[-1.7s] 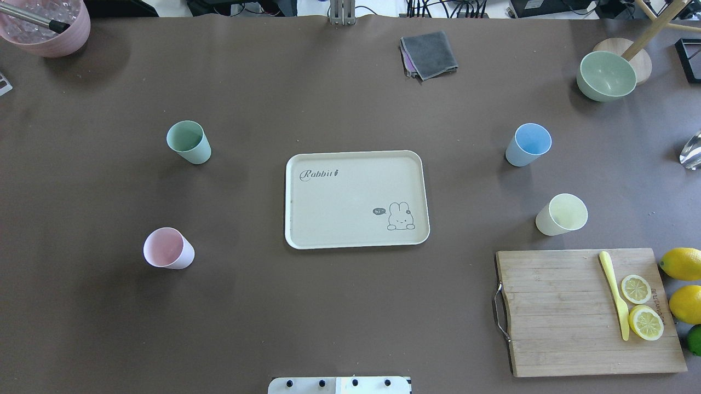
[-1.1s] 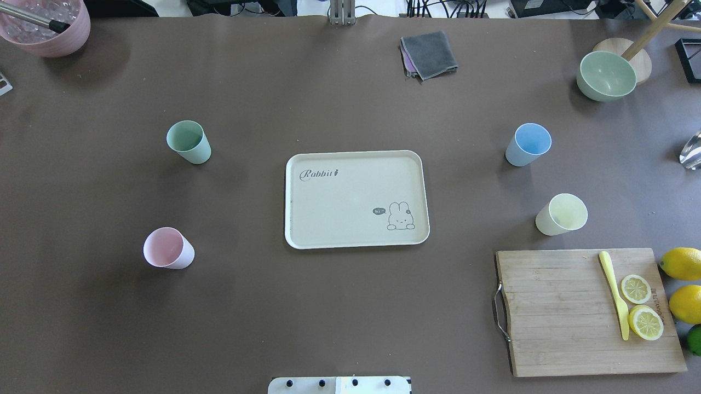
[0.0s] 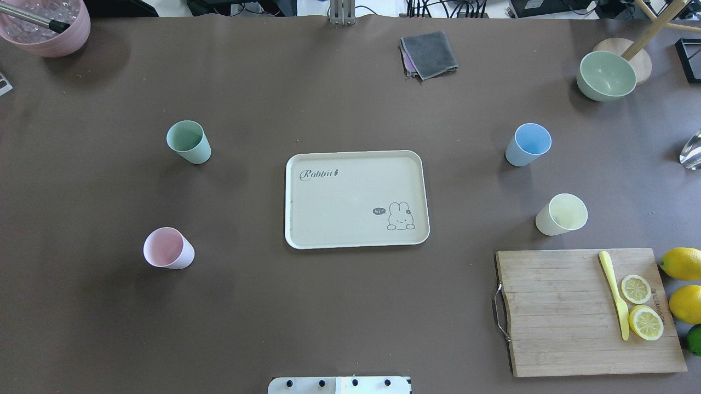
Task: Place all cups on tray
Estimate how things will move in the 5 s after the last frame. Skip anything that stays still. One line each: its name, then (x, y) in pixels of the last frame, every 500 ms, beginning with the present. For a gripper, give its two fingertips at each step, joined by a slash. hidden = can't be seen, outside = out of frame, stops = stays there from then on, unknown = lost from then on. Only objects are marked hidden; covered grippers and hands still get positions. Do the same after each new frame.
robot's left gripper: outside outside outside outside outside outside outside outside (35, 129)/(73, 135) (127, 185)/(166, 185) (145, 222)/(184, 221)
robot's right gripper: outside outside outside outside outside outside outside outside outside outside (690, 141)/outside

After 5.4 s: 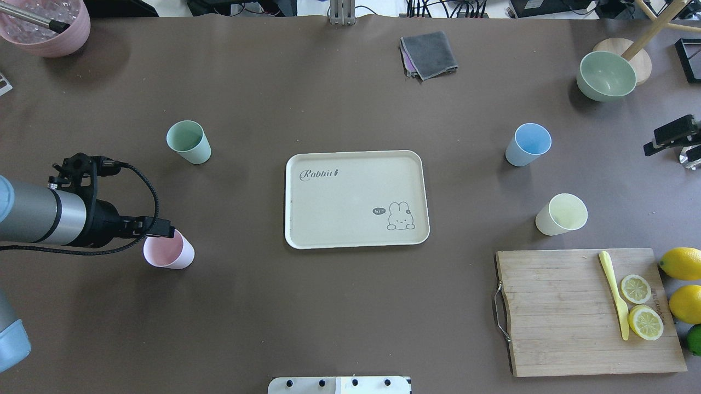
pink cup: (169, 248) (169, 248) (169, 248) (169, 248) (169, 248) (169, 248) (170, 248) (191, 244) (232, 219) (281, 194) (298, 202)
pale yellow cup: (562, 214) (562, 214) (562, 214) (562, 214) (562, 214) (562, 214) (562, 214) (552, 198) (542, 172) (500, 148) (467, 159)
robot's left gripper: (134, 231)/(173, 231) (115, 236)/(155, 238) (112, 236)/(152, 238) (113, 237)/(152, 240) (120, 247)/(159, 249) (126, 248)/(162, 250) (148, 248)/(163, 249) (176, 244)/(177, 244) (213, 222)/(215, 221) (266, 195)/(267, 194) (291, 200)/(293, 200)
robot's right gripper: (648, 151)/(689, 156) (594, 173)/(632, 172) (563, 199)/(600, 194) (562, 210)/(598, 204) (563, 211)/(600, 205) (563, 211)/(598, 205) (566, 208)/(579, 206) (562, 198)/(564, 198) (553, 170)/(554, 170) (512, 145)/(514, 145) (472, 151)/(473, 151)

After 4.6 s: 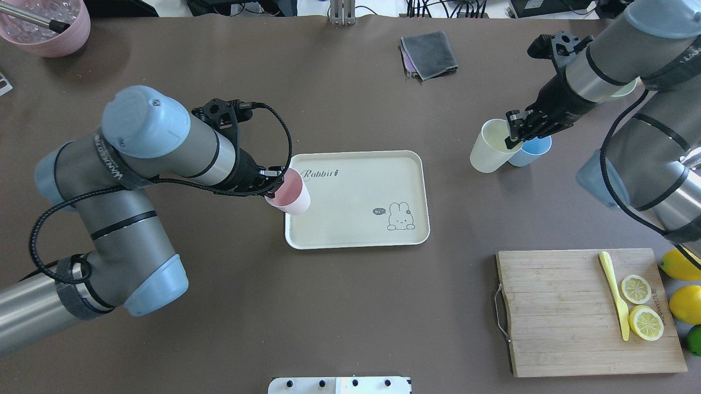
pink cup: (287, 192) (299, 203) (311, 214) stops
pale yellow cup: (495, 146) (464, 160) (433, 175) (420, 185) (411, 193) (403, 200) stops
green cup: (189, 142) (189, 142) (189, 142) (189, 142) (189, 142) (189, 142) (189, 142) (189, 142) (193, 141) (210, 132) (238, 123)
robot's left gripper: (271, 193)/(272, 193) (293, 202)/(294, 202) (297, 216)/(298, 216) (276, 197)/(301, 197) (191, 121)/(235, 126) (145, 97)/(187, 106) (138, 107)/(177, 116) (153, 128)/(190, 136) (170, 137)/(191, 141) (193, 133)/(194, 133) (231, 120)/(233, 120)
robot's right gripper: (507, 145)/(508, 145) (468, 153)/(469, 153) (442, 174)/(443, 174) (429, 188)/(430, 188) (418, 198)/(419, 198) (400, 190)/(419, 190) (403, 161)/(445, 165) (445, 128)/(487, 136) (512, 108)/(553, 113) (574, 117)/(613, 115) (579, 125)/(617, 121)

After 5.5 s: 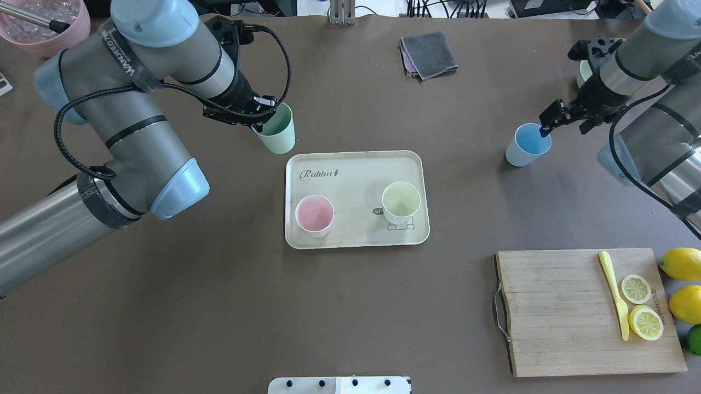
green cup: (274, 127) (287, 143) (297, 157) (307, 171) stops
blue cup: (528, 144) (528, 144) (523, 133) (519, 119) (486, 118) (435, 135) (401, 152) (397, 159) stops
robot's left gripper: (258, 127)/(259, 127) (270, 140)/(272, 140) (286, 171)/(288, 171) (293, 177)/(295, 177) (285, 167)/(303, 167) (245, 132)/(286, 135) (193, 108)/(235, 114) (171, 98)/(213, 105) (127, 87)/(168, 97) (61, 79)/(103, 89) (15, 93)/(58, 102)
robot's right gripper: (543, 133)/(580, 131) (525, 148)/(559, 145) (532, 140)/(536, 140) (534, 121)/(535, 121) (501, 117)/(502, 117) (443, 142)/(444, 142) (415, 153)/(417, 153) (397, 156)/(417, 157) (434, 91)/(475, 101) (574, 105)/(613, 109) (695, 132)/outside

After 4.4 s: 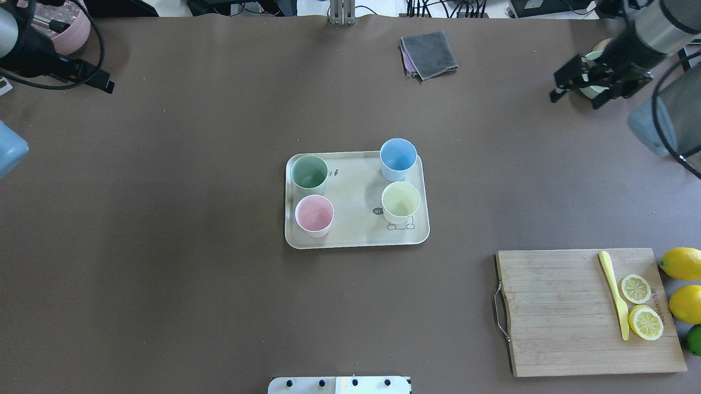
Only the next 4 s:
robot's left gripper: (70, 78)/(112, 88) (23, 93)/(66, 102) outside/(26, 98) outside outside outside outside stops
robot's right gripper: (549, 98)/(588, 104) (682, 133)/outside outside outside outside outside outside outside outside

